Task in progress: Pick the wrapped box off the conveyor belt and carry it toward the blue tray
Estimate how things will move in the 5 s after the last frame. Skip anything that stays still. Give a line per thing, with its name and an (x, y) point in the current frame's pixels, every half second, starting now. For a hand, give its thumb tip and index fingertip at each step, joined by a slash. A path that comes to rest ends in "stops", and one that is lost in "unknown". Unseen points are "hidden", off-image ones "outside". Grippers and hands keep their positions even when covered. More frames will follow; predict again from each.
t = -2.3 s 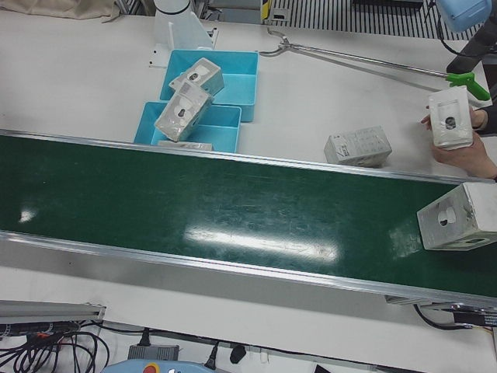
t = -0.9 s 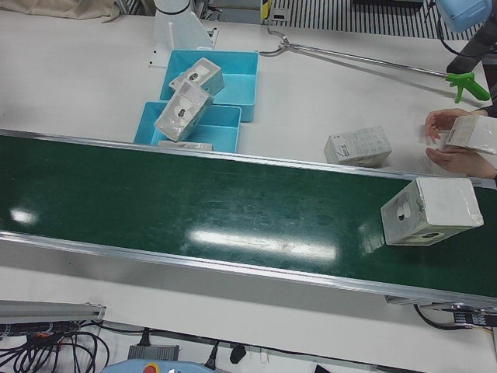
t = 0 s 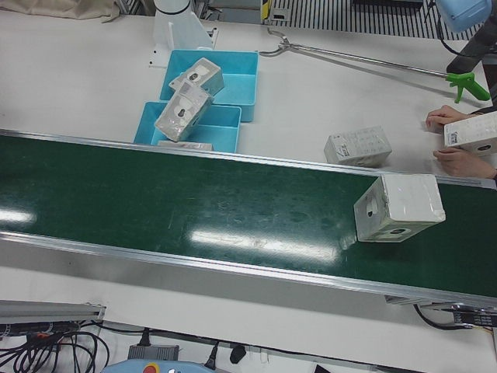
large plastic-wrapped white box: (398, 208) (380, 206) (365, 204) (350, 202) (336, 201) (320, 199) (305, 197) (289, 195) (274, 193) (258, 192) (245, 190)
small white printed box: (475, 134) (459, 137) (461, 136) (468, 134) (474, 133) (462, 128) (444, 123) (440, 125) (439, 128) (437, 131) (431, 134)
human hand on the left: (445, 119)/(427, 126) (440, 115)/(416, 118) (443, 115)/(420, 123) (448, 117)/(429, 130) (453, 118)/(438, 138) (458, 116)/(442, 131) (462, 114)/(445, 119) (463, 115)/(447, 112) (462, 117)/(448, 106) (461, 119)/(448, 102) (454, 119)/(439, 109)
human hand on the right: (443, 151)/(433, 153) (447, 151)/(425, 156) (454, 148)/(429, 152) (461, 144)/(435, 147) (468, 141)/(442, 142) (465, 136)/(444, 138) (460, 132)/(445, 135) (461, 132)/(447, 134) (465, 134)/(449, 134) (466, 137)/(449, 135) (454, 147)/(438, 142)

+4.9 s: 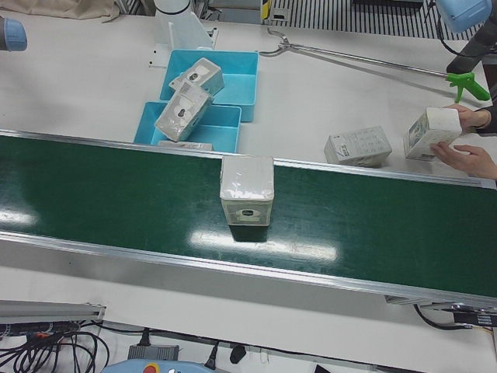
large plastic-wrapped white box: (247, 190) (231, 189) (216, 187) (200, 185) (187, 183) (170, 181) (156, 180) (145, 179) (127, 177) (113, 175) (101, 173)
small white printed box: (432, 134) (427, 133) (422, 133) (418, 132) (442, 128) (443, 128) (439, 127) (438, 125) (437, 128) (431, 131) (422, 134)
human hand on the left: (454, 119)/(440, 109) (451, 120)/(436, 112) (447, 121)/(433, 115) (443, 122)/(430, 118) (467, 100)/(453, 106) (465, 106)/(450, 107) (464, 107)/(448, 106) (473, 100)/(454, 103) (466, 111)/(451, 107) (458, 117)/(443, 110) (450, 117)/(433, 111)
human hand on the right: (454, 147)/(439, 142) (454, 147)/(433, 144) (454, 146)/(428, 146) (454, 146)/(423, 148) (476, 145)/(446, 135) (469, 147)/(443, 136) (467, 148)/(441, 137) (475, 146)/(445, 136) (462, 148)/(433, 144) (459, 150)/(433, 146) (465, 151)/(444, 142)

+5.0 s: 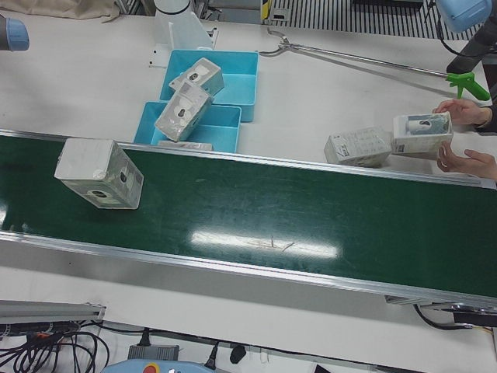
large plastic-wrapped white box: (100, 173) (94, 173) (81, 171) (68, 169) (54, 168) (41, 166) (29, 165) (18, 164) (18, 154) (27, 135) (66, 116)
small white printed box: (422, 134) (422, 138) (428, 134) (434, 129) (437, 129) (437, 131) (438, 134) (439, 138) (434, 141) (423, 142) (429, 139)
white five-fingered robot hand: outside outside outside outside outside outside outside (8, 114)/(2, 193) (12, 110)/(5, 176) (18, 102)/(9, 147) (54, 86)/(52, 127)
human hand on the left: (450, 117)/(433, 111) (440, 115)/(427, 117) (450, 113)/(437, 111) (460, 112)/(447, 104) (463, 113)/(449, 105) (461, 116)/(446, 111) (457, 118)/(440, 116) (448, 118)/(430, 119) (443, 118)/(424, 120) (441, 117)/(423, 120) (447, 116)/(428, 117)
human hand on the right: (465, 152)/(444, 142) (454, 154)/(441, 149) (463, 150)/(444, 144) (472, 147)/(447, 140) (468, 146)/(442, 141) (454, 146)/(431, 146) (447, 147)/(425, 149) (450, 146)/(426, 147) (451, 147)/(426, 148) stops

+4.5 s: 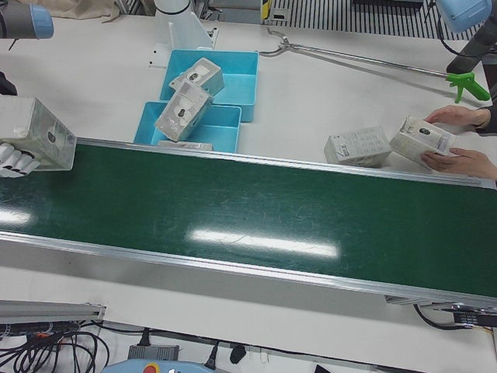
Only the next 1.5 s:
large plastic-wrapped white box: (28, 134) (69, 115) (109, 96) (142, 81)
small white printed box: (422, 142) (429, 139) (436, 136) (441, 133)
white five-fingered robot hand: (19, 102)/(9, 145) (56, 85)/(55, 126) (94, 68)/(100, 107) (124, 54)/(137, 91)
human hand on the left: (441, 117)/(423, 120) (447, 116)/(428, 116) (453, 115)/(433, 112) (457, 115)/(437, 109)
human hand on the right: (450, 150)/(425, 152) (452, 148)/(425, 151) (455, 146)/(425, 150) (457, 144)/(426, 149)

